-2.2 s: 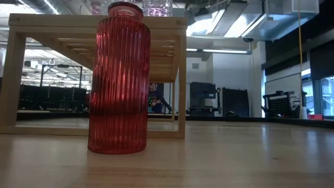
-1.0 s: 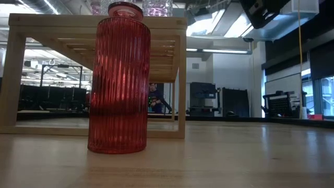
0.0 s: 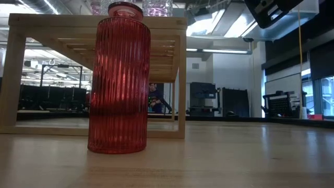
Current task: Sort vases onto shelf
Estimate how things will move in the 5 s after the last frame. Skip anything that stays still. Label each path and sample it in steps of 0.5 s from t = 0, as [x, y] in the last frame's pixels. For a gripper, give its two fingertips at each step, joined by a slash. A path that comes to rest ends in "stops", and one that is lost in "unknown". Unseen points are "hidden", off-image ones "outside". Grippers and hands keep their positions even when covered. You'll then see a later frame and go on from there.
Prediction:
clear ribbed glass vase: hidden hidden hidden hidden [65, 3] [70, 4] [73, 4] stops

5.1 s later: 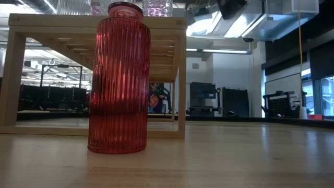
red ribbed glass vase: [120, 81] [120, 81] [120, 81] [115, 81] [142, 66] [203, 40] [283, 8] [231, 6] [218, 7] [205, 36] hidden
clear ribbed glass vase: [74, 4] [74, 4] [74, 4] [73, 4] [66, 4] [61, 4] [62, 3] [68, 3] stops
wooden slatted shelf: [96, 76] [96, 76] [96, 76] [94, 76] [87, 76] [83, 76] [84, 76] [90, 75] stops
right gripper: outside outside [123, 0]/[141, 22] [84, 21]/[134, 37] outside outside outside outside outside [189, 15]/[198, 16] [163, 18]/[170, 19]

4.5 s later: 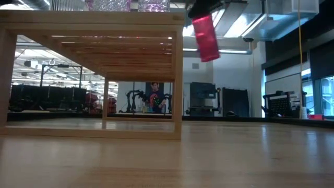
left gripper: outside outside outside outside outside outside outside [65, 18]/[70, 22] [68, 25]/[73, 28] [70, 34]/[75, 37] [70, 38]/[74, 41]
right gripper: [189, 15]/[198, 16] [163, 18]/[170, 19] [148, 18]/[155, 20] [144, 18]/[152, 22] [143, 15]/[154, 22] outside outside outside outside [231, 6]/[234, 12] [234, 19]/[235, 27]

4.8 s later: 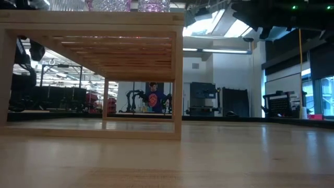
left gripper: [70, 38]/[75, 41] [70, 39]/[74, 42] [69, 40]/[73, 43] [68, 41]/[72, 44] [68, 40]/[72, 43] [68, 38]/[72, 41] [68, 25]/[72, 28] [68, 10]/[72, 13] [72, 15]/[75, 18] [77, 40]/[79, 43] [82, 64]/[83, 66]
right gripper: [231, 6]/[232, 15] [239, 38]/[241, 44] [246, 69]/[250, 73] [252, 89]/[258, 93] [254, 67]/[265, 73] [254, 63]/[264, 68] stops

